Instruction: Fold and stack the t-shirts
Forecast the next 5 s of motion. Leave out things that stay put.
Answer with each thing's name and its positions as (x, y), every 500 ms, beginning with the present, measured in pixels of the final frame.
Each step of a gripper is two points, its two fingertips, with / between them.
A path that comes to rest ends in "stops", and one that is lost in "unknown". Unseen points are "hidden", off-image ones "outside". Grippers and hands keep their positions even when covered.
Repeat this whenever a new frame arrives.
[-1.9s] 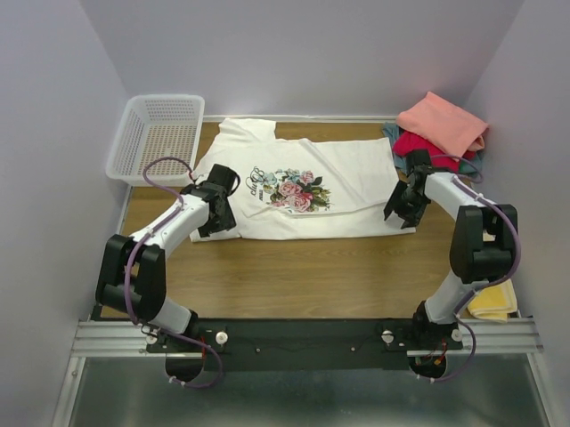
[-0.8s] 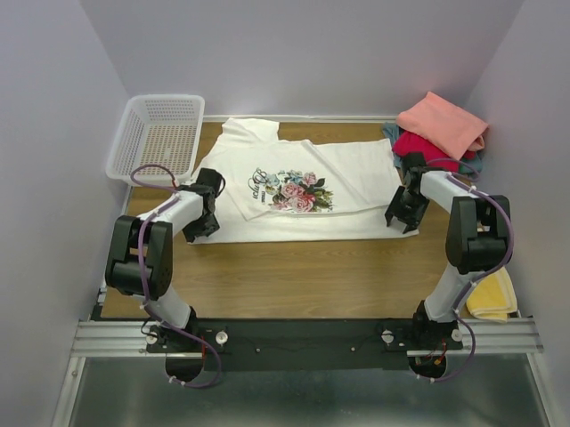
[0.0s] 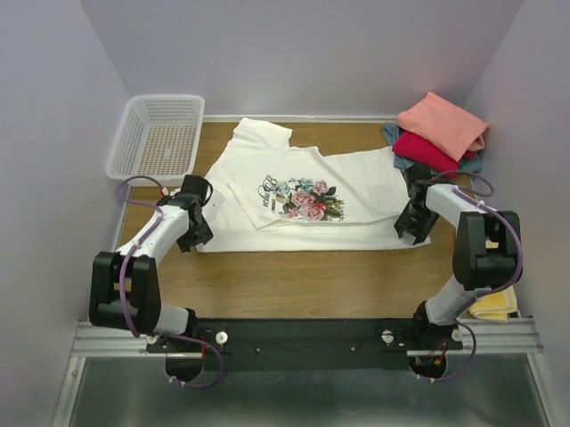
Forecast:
robot's left gripper: (191, 249)/(203, 243) (216, 215)/(225, 212) (255, 228)/(266, 226) (257, 225)/(267, 223) (258, 227)/(263, 226) (262, 211)/(262, 211) (269, 190)/(275, 190) (261, 164)/(272, 165) (228, 213)/(239, 212) (228, 246)/(239, 244) (228, 248)/(237, 246)
robot's right gripper: (403, 238)/(415, 244) (410, 222)/(423, 230) (411, 213)/(424, 220) (411, 213)/(424, 221) (410, 215)/(423, 223) (410, 215)/(423, 223) (411, 218)/(423, 225) (410, 217)/(423, 225) (400, 232)/(413, 240) (394, 240)/(407, 247) (394, 241)/(406, 248)

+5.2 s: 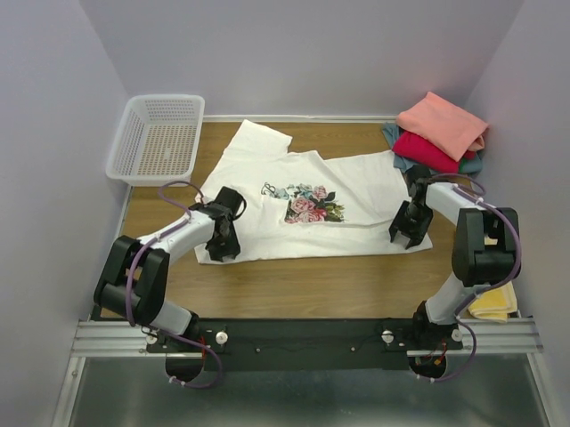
white t-shirt with floral print: (307, 199) (307, 199) (307, 199) (305, 201) (303, 202) (300, 206) (297, 212) (297, 217) (303, 224) stops
robot's left gripper: (224, 259)/(233, 257) (212, 274)/(221, 272) (220, 253)/(229, 250) (225, 235)/(233, 233) (221, 241)/(229, 238) (216, 256)/(223, 252) (216, 264)/(223, 260) (221, 232)/(227, 229) (218, 191)/(225, 189) (228, 141)/(233, 140) (235, 129)/(243, 128)
robot's right gripper: (394, 241)/(406, 247) (393, 241)/(406, 248) (395, 239)/(408, 246) (396, 228)/(409, 235) (393, 229)/(407, 236) (392, 231)/(406, 237) (390, 239)/(403, 245) (392, 249)/(403, 257) (399, 268)/(410, 277) (408, 218)/(419, 230) (399, 206)/(411, 216)

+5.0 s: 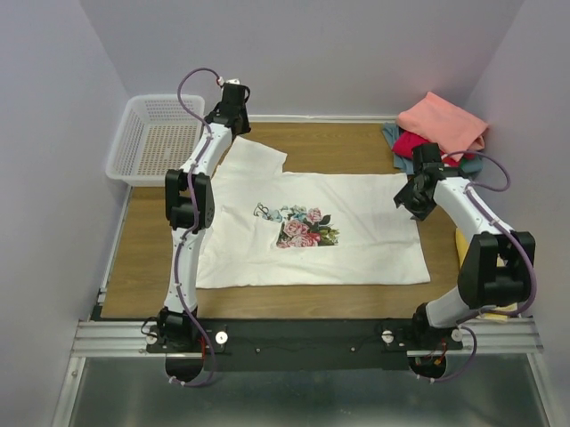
robot's left gripper: (234, 129)/(242, 128) (231, 139)/(241, 137) (225, 145)/(237, 142) (229, 146)/(240, 145) (231, 145)/(238, 145) (235, 145)/(235, 145) (234, 143)/(234, 143) (235, 141)/(235, 141) (235, 141)/(235, 141) (234, 140)/(234, 140) (231, 123)/(231, 123)
robot's right gripper: (400, 207)/(412, 217) (396, 205)/(408, 215) (393, 196)/(405, 205) (392, 194)/(403, 203) (392, 192)/(403, 201) (394, 192)/(406, 200) (391, 183)/(402, 189) (394, 167)/(405, 174) (394, 174)/(404, 180) (399, 178)/(399, 178) (404, 174)/(404, 174)

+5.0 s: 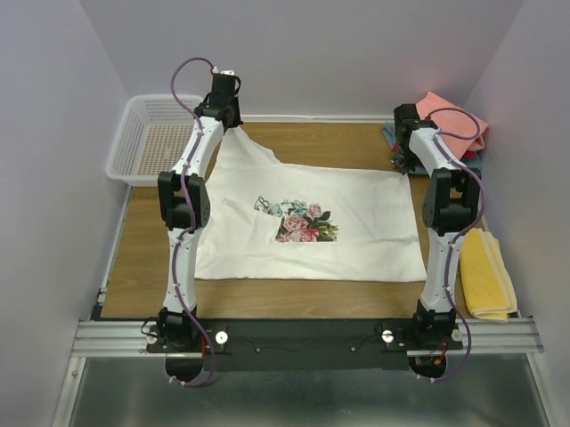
white t-shirt with floral print: (303, 218) (303, 210) (303, 202) (303, 210) (302, 216) (302, 221) stops
robot's left gripper: (230, 122)/(230, 122) (227, 112)/(227, 112) (223, 114)/(223, 114) (215, 137)/(215, 137) (207, 160)/(207, 160) (206, 190)/(206, 190) (207, 212)/(210, 211) (201, 208)/(210, 205) (231, 183)/(239, 182) (248, 183)/(257, 183) (253, 189)/(258, 189)
robot's right gripper: (404, 173)/(404, 173) (410, 164)/(410, 164) (413, 164)/(413, 164) (415, 176)/(415, 176) (412, 198)/(412, 198) (409, 217)/(413, 219) (409, 218)/(419, 225) (403, 209)/(413, 216) (388, 206)/(398, 212) (379, 208)/(389, 214) (379, 208)/(389, 214)

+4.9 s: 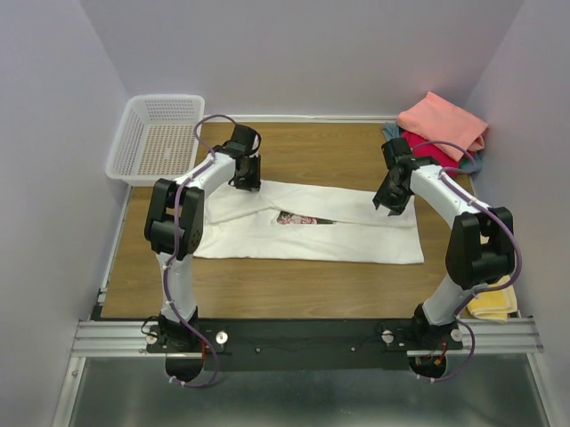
robot's left gripper: (253, 189)/(259, 189) (254, 193)/(256, 193) (254, 195)/(254, 195) (251, 198)/(251, 198) (264, 219)/(264, 219) (247, 257)/(260, 257) (249, 213)/(261, 213) (239, 210)/(249, 210) (229, 232)/(238, 232) (224, 247)/(233, 246) (234, 204)/(242, 203)
robot's right gripper: (379, 208)/(389, 214) (379, 208)/(389, 213) (379, 210)/(389, 215) (379, 211)/(389, 216) (379, 212)/(389, 217) (378, 212)/(388, 217) (367, 209)/(377, 213) (362, 211)/(372, 215) (362, 212)/(372, 215) stops

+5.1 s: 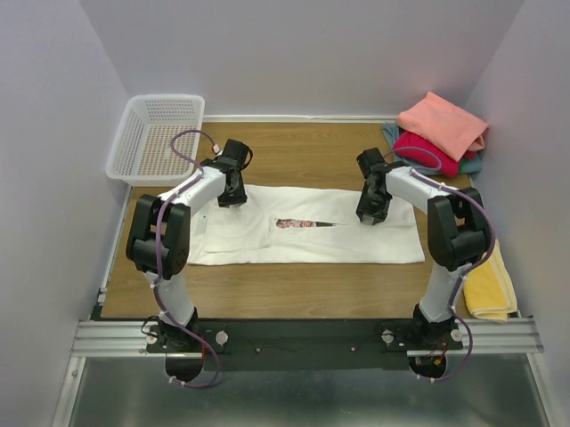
white t-shirt with floral print: (303, 225) (303, 226) (315, 230) (326, 231) (330, 231) stops
robot's left gripper: (230, 205)/(238, 204) (217, 218)/(225, 216) (217, 224)/(226, 223) (222, 196)/(231, 195) (237, 198)/(244, 197) (233, 197)/(233, 197) (229, 195)/(229, 195) (216, 187)/(224, 186) (243, 183)/(251, 183) (251, 216)/(258, 215) (254, 208)/(258, 208)
robot's right gripper: (363, 220)/(373, 223) (364, 220)/(374, 223) (378, 221)/(387, 225) (395, 222)/(404, 227) (397, 224)/(406, 229) (397, 224)/(407, 229) (397, 224)/(407, 229) (398, 223)/(414, 230) (401, 210)/(423, 222) stops

